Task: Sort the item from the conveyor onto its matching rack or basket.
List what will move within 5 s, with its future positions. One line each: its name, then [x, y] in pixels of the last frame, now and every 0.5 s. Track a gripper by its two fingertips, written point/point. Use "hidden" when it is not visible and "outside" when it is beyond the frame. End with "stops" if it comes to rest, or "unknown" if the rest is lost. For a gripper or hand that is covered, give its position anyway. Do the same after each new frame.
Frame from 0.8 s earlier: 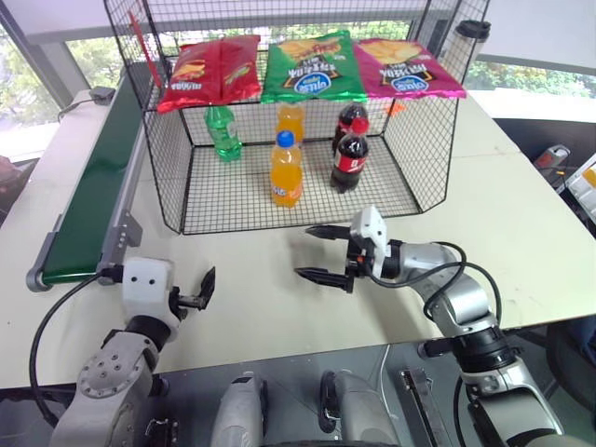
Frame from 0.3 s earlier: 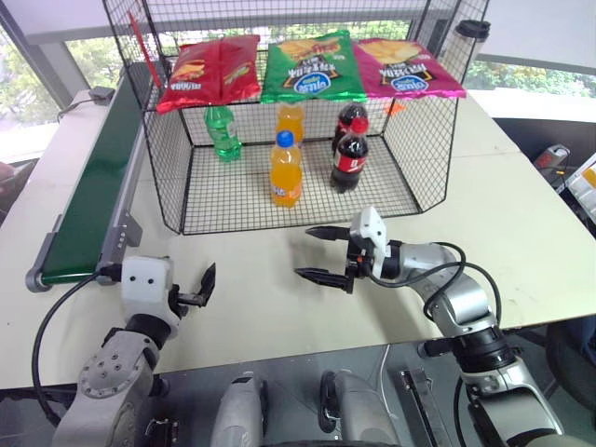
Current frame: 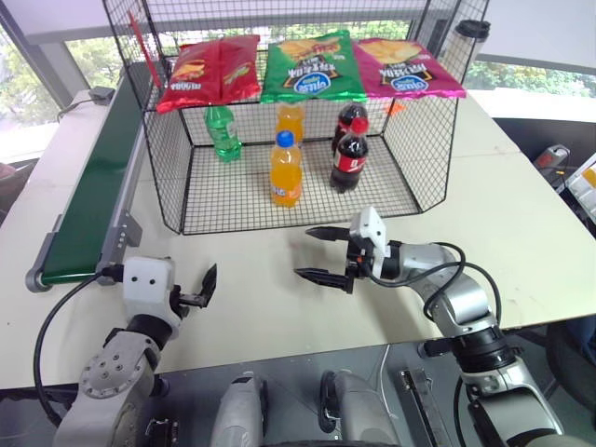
green soda bottle: hidden hidden hidden [113, 86] [101, 103] [89, 131] [73, 168] [50, 213] [44, 227] [64, 201] [141, 180]
left gripper: [151, 267]/[216, 264] [153, 265]/[218, 262] [144, 256]/[211, 252] [122, 237]/[192, 233] [51, 218]/[122, 212] [43, 235]/[111, 230] [40, 243]/[108, 238] [33, 236]/[92, 229] [37, 226]/[86, 218] [58, 208]/[112, 201] [132, 191]/[178, 187]
right gripper: [304, 232]/[293, 270] [304, 232]/[293, 270] [303, 230]/[293, 269] [303, 229]/[292, 269] [303, 229]/[292, 269] [293, 228]/[286, 273] [290, 230]/[284, 276] [292, 232]/[285, 277] [294, 232]/[286, 277] [295, 233]/[287, 277] [303, 223]/[291, 263]

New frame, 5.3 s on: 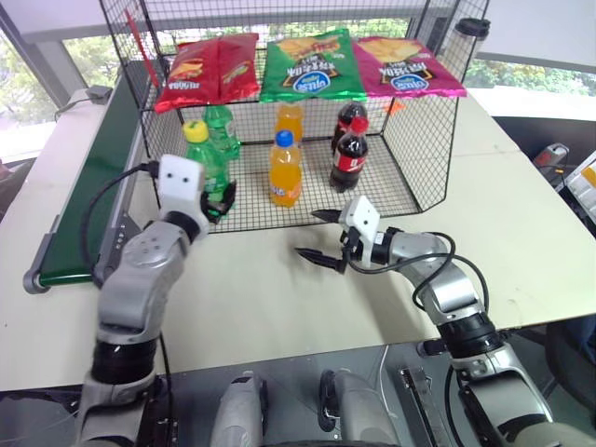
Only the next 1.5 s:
green soda bottle: [209, 170] [224, 168] [222, 176] [221, 180]
left gripper: [197, 182]/[235, 180] [213, 180]/[246, 178] [194, 175]/[241, 172] [181, 170]/[237, 166]

